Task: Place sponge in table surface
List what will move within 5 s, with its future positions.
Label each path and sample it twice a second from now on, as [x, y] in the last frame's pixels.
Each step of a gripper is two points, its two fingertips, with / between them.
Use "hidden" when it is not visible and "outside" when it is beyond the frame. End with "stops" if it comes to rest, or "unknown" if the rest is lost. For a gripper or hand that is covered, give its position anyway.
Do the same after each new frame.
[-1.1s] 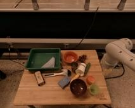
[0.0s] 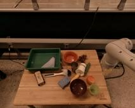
robot's right gripper: [104, 77]/[101, 64] [104, 77]/[101, 64] [104, 77]/[101, 64] [102, 76]/[99, 64] [89, 74]/[85, 62] [74, 74]/[69, 63] [69, 79]/[63, 70] [68, 82]/[61, 73] [68, 84]/[61, 75] [68, 87]/[61, 78] [67, 87]/[60, 78]

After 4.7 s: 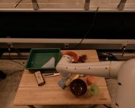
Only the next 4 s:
blue sponge: [64, 82] [64, 82] [63, 81] [62, 80] [60, 80] [54, 81] [52, 82] [52, 81] [55, 87]
robot's right gripper: [67, 87]/[61, 78] [67, 87]/[60, 78] [66, 86]/[63, 80] [64, 81]/[64, 80] [61, 79]/[60, 79] [55, 81]/[54, 80] [56, 84]/[50, 78] [58, 85]/[49, 76] [58, 85]/[49, 76]

